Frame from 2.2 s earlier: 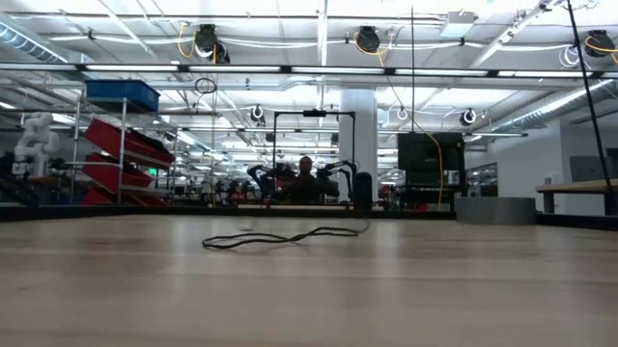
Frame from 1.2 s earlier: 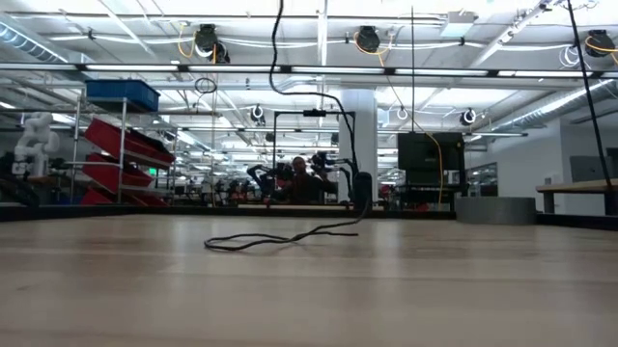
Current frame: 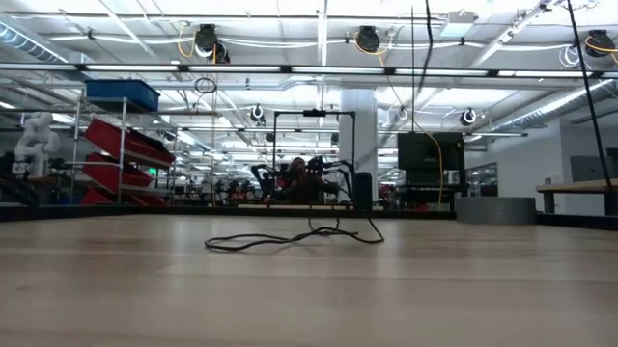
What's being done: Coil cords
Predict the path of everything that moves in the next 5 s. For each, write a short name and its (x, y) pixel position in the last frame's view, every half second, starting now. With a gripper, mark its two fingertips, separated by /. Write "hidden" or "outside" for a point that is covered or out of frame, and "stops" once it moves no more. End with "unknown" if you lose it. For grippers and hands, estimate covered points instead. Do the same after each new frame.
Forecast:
black cord: (337, 194) (358, 200) (310, 195) (269, 190) (268, 190) (270, 188) (272, 187) (273, 189) (277, 188) (281, 187) (284, 186)
robot's right gripper: outside (353, 64)/(353, 64) (410, 16)/(407, 15) outside/(479, 1) (426, 14)/(427, 17) outside (281, 1)/(303, 3) (281, 31)/(300, 27) (286, 39)/(296, 36) (285, 37)/(285, 37) (283, 38)/(287, 37)

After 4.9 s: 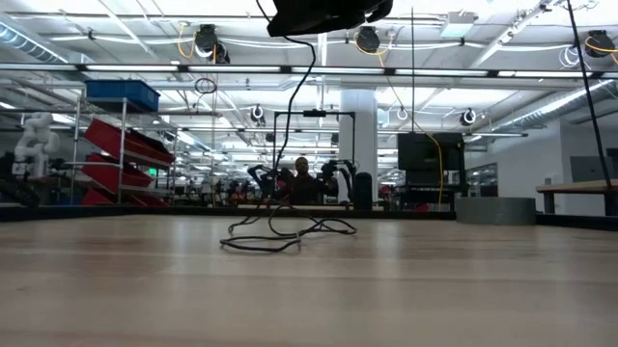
black cord: (284, 186) (284, 186) (283, 187) (281, 188) (274, 187) (268, 179) (266, 179) (275, 182) (280, 185) (301, 186) (301, 203)
robot's right gripper: (284, 37)/(286, 37) (280, 39)/(289, 37) (279, 38)/(280, 38) outside outside outside outside outside outside (362, 24)/(362, 24) (379, 75)/(379, 74)

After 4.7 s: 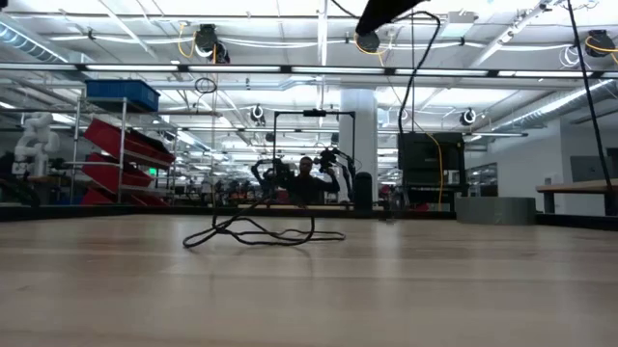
black cord: (310, 186) (296, 215) (278, 230) (268, 206) (262, 191) (259, 195) (256, 198) (255, 192) stops
robot's right gripper: (366, 49)/(366, 49) (376, 69)/(377, 67) outside outside outside outside outside outside (438, 13)/(447, 11) (378, 35)/(386, 32) outside

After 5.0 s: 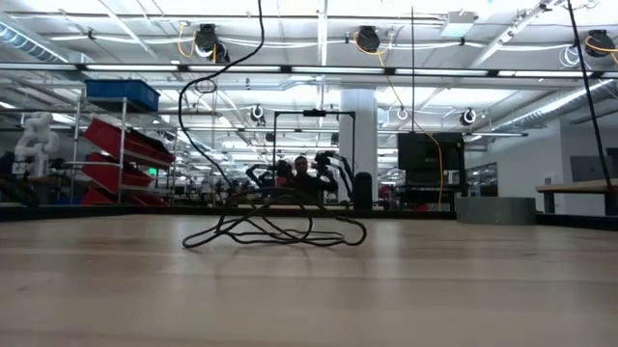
robot's right gripper: outside (436, 13)/(437, 17) outside/(361, 2) outside (267, 9)/(285, 15) outside outside/(272, 1) outside/(270, 6) (265, 3)/(267, 4) (260, 2)/(272, 9) (260, 10)/(273, 17)

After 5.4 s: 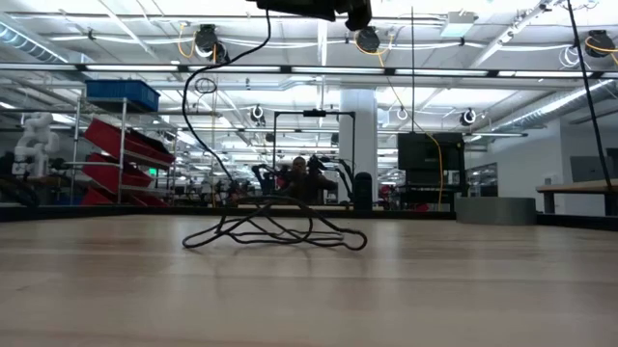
black cord: (257, 192) (259, 190) (259, 194) (268, 200) (280, 202) (284, 187) (278, 198) (262, 220) (240, 197) stops
robot's right gripper: (262, 2)/(270, 6) (263, 2)/(270, 6) outside outside outside outside (331, 54)/(331, 54) (347, 59)/(348, 61) (306, 5)/(311, 5) outside outside

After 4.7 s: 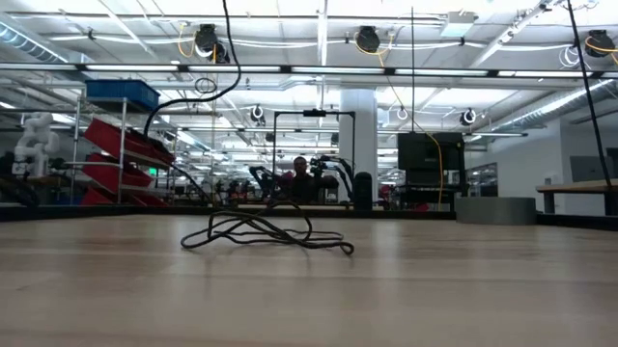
black cord: (238, 198) (237, 198) (236, 199) (239, 198) (238, 200) (238, 200) (247, 189) (255, 188) (267, 187) stops

